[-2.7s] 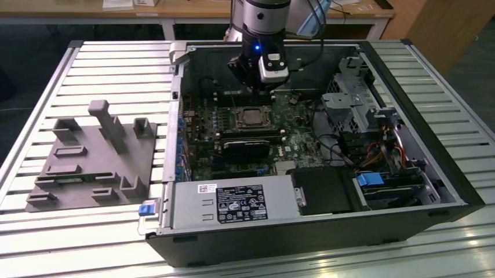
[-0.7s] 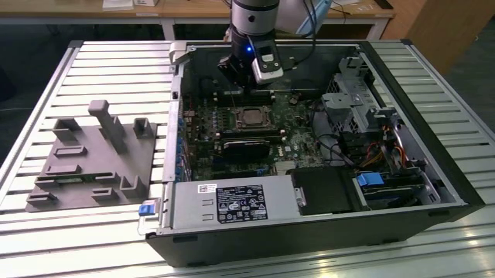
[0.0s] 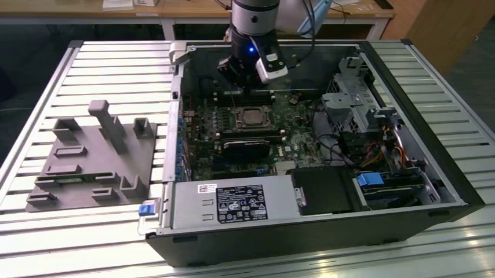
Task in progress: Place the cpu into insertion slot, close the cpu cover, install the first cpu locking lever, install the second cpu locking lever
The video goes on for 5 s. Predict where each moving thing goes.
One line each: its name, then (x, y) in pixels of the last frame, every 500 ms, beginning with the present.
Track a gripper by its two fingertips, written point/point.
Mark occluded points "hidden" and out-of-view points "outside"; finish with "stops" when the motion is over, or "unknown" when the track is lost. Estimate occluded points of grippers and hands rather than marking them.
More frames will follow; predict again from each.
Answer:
gripper: (246, 107)/(245, 107) (246, 107)/(245, 107) (243, 107)/(243, 107) (236, 108)/(236, 108) (230, 108)/(229, 108) (225, 108)/(224, 108) (225, 107)/(224, 107) (224, 104)/(224, 104) stops

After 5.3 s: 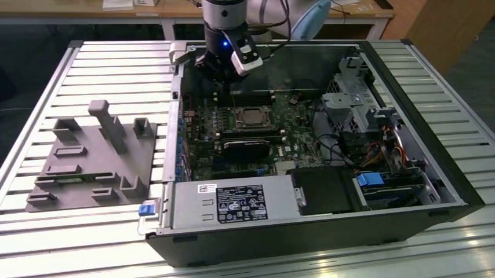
metal cpu locking lever: (233, 97) (235, 96) (237, 96) (245, 99) stops
gripper: (226, 101)/(225, 101) (229, 101)/(228, 101) (233, 101)/(232, 101) (237, 101)/(236, 101) (242, 101)/(242, 101) (243, 101)/(242, 101) (243, 101)/(242, 101) (245, 102)/(244, 102) (246, 104)/(246, 104) stops

